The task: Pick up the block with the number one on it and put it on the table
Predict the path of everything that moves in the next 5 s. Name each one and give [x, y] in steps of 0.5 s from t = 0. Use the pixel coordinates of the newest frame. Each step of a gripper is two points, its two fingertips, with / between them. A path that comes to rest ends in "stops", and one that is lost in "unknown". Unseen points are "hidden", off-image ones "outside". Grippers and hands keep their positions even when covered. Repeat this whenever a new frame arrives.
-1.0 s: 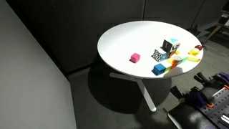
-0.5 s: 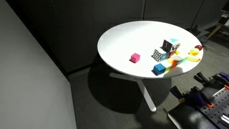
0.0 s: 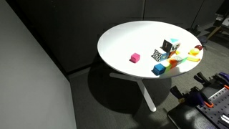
gripper: outside/[217, 27] [217, 25]/[203, 30] [202, 27]/[188, 32] [194, 27]/[180, 31] [190, 28]/[177, 32] [188, 29]/[177, 34] [188, 30]/[177, 34] [187, 30]/[176, 35] [184, 31]/[174, 36] [184, 34]/[174, 39] [181, 38]/[171, 43]

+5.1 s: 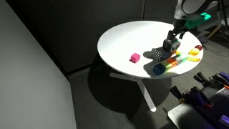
number one block: [171, 46] [172, 43] [170, 42] [167, 40] [162, 37] [159, 37] [159, 41] [159, 44] [159, 47] stops
gripper: [180, 39]/[171, 44] [179, 42]/[171, 46] [176, 42]/[171, 44] [172, 39]/[169, 41] [166, 37]/[163, 38] [162, 37]/[160, 38] [161, 39]/[159, 40] [164, 38]/[156, 40] [167, 36]/[157, 39] [173, 34]/[162, 38] [178, 31]/[167, 36]

